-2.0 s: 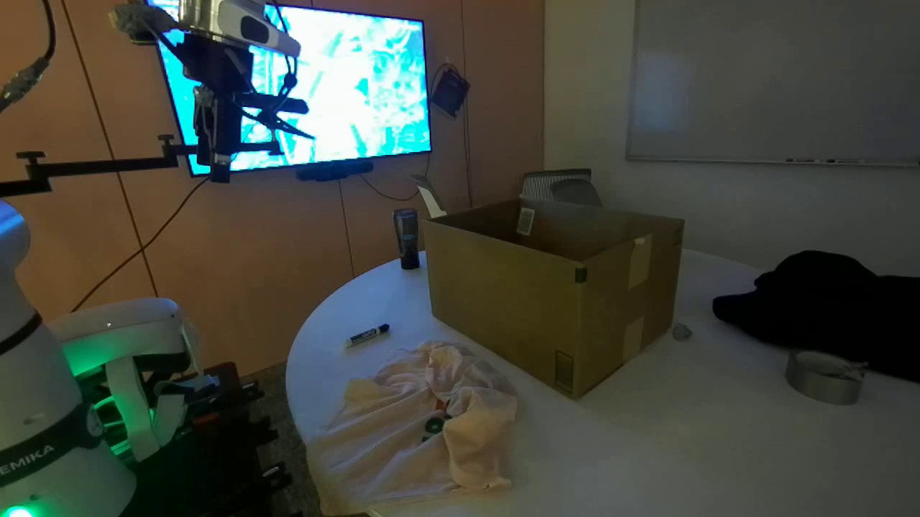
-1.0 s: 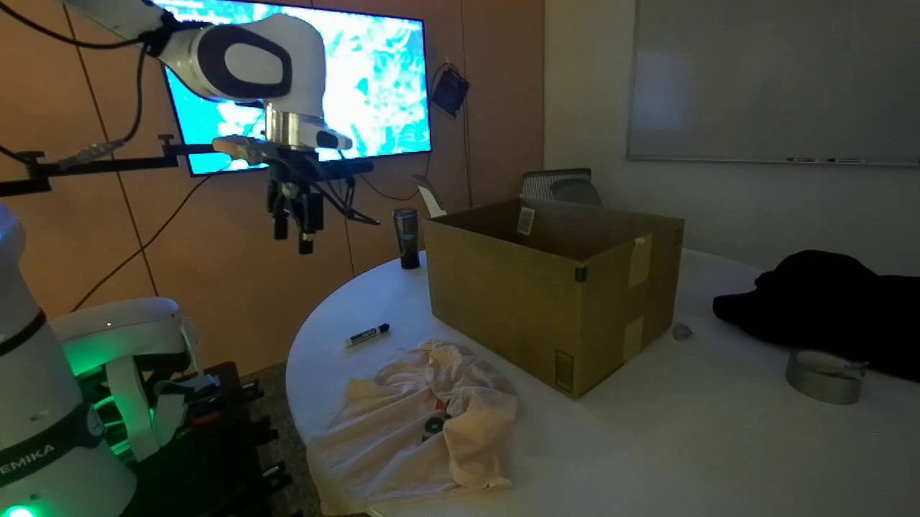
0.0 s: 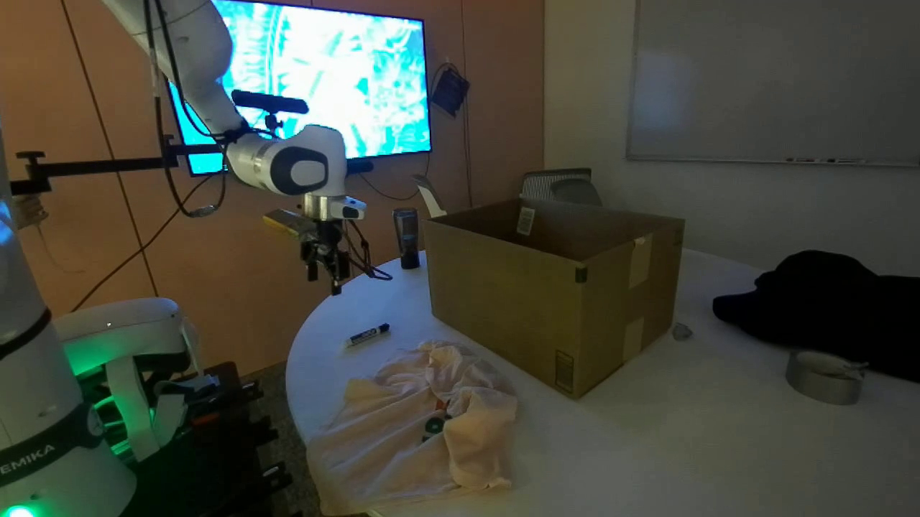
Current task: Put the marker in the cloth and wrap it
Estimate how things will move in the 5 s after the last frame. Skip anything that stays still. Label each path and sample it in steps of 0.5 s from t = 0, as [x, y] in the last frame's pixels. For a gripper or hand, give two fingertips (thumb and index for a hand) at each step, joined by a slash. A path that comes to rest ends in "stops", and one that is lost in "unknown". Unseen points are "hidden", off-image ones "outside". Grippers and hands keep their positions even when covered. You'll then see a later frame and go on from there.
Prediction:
black and white marker: [368, 335] [368, 335] [368, 335] [368, 335] [368, 334] [367, 327] [375, 322] [392, 343] [406, 373] [420, 401] [420, 401]
gripper: [337, 294]/[315, 282] [354, 315]/[335, 302] [365, 336]/[346, 322] [375, 344]/[354, 331] [371, 343]/[359, 336] [366, 336]/[361, 334] [375, 326]/[370, 324] [408, 345]/[404, 342] [425, 380]/[422, 377] [422, 409]/[419, 403] [426, 398]/[419, 382]

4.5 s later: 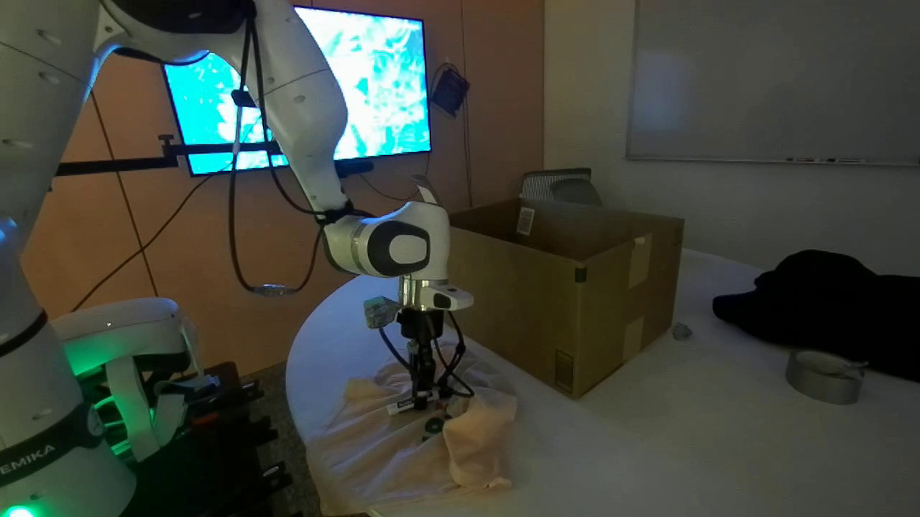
gripper: [422, 408]/[419, 403] [426, 400]/[419, 385] [409, 358]/[398, 342] [394, 359]/[380, 340] [398, 374]/[383, 354] [397, 373]/[386, 359] [392, 368]/[390, 365] [398, 361]/[396, 359] [413, 366]/[412, 363] [417, 396]/[415, 387] [425, 401]/[423, 376]

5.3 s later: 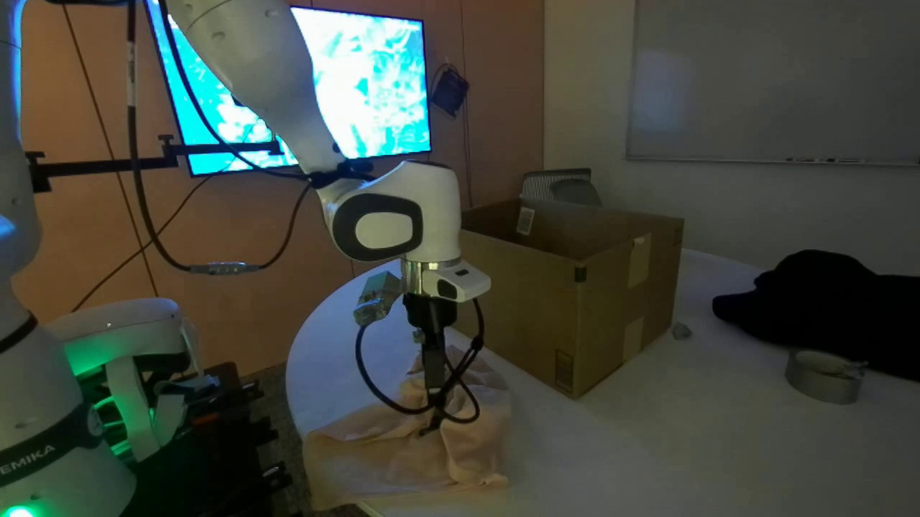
peach cloth: [413, 437] [413, 437] [413, 437] [413, 437] [413, 437] [413, 437] [412, 436] [410, 434] [405, 427] [401, 414] [396, 400]
gripper: [437, 403]/[434, 372] [448, 415]/[441, 377] [459, 450]/[435, 406] [478, 491]/[442, 445] [477, 488]/[440, 446] [475, 499]/[438, 456] [469, 495]/[447, 469] [447, 466]/[445, 463] [447, 437]/[444, 435] [429, 376]/[426, 374] [385, 359]/[383, 358]

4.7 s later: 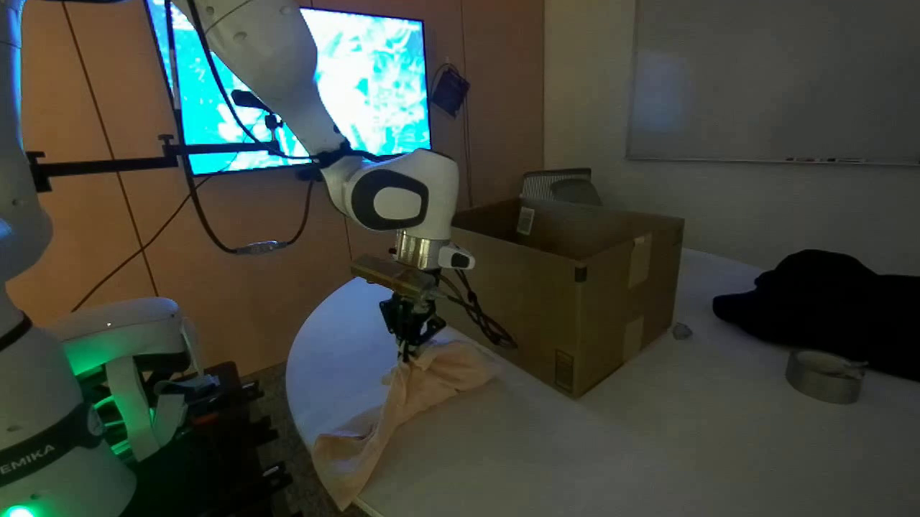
peach cloth: [398, 408] [394, 393] [394, 393] [394, 393] [394, 393] [394, 393] [394, 394] [392, 398] [388, 398] [388, 386] [410, 320]
gripper: [407, 362]/[404, 361] [374, 364]/[370, 362] [372, 361]/[350, 349] [350, 335]/[321, 319] [356, 329]/[329, 313] [386, 349]/[360, 332] [410, 375]/[383, 357] [415, 400]/[388, 380] [408, 405]/[392, 393] [398, 383]/[397, 383] [425, 318]/[425, 318]

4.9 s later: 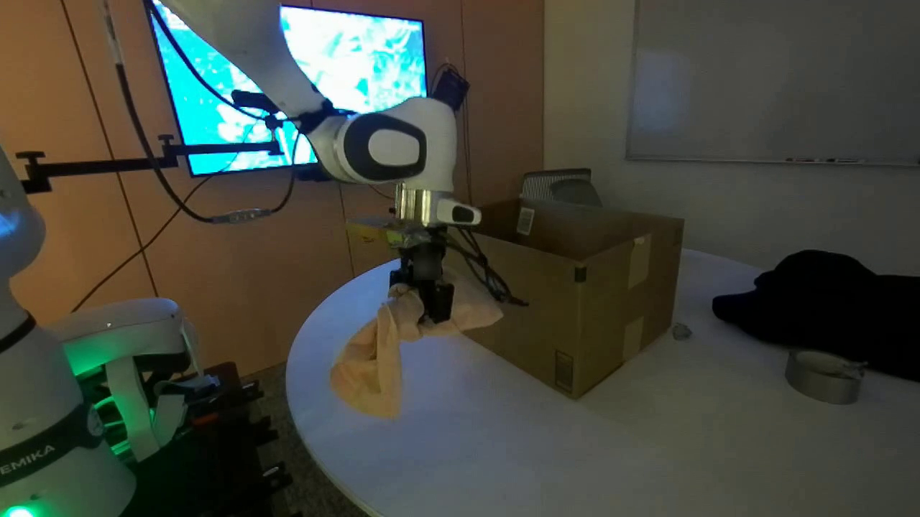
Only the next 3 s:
peach cloth: [405, 335] [442, 224] [462, 203] [476, 204] [486, 217] [473, 247] hidden
human hand on the right: outside [7, 24]/[32, 30] [85, 67]/[108, 64] outside outside outside outside
gripper: [420, 332]/[420, 332] [456, 220]/[456, 220] [475, 190]/[475, 190] [493, 200]/[493, 200] [499, 216]/[493, 214] [494, 203]/[473, 198] [498, 173]/[467, 169]

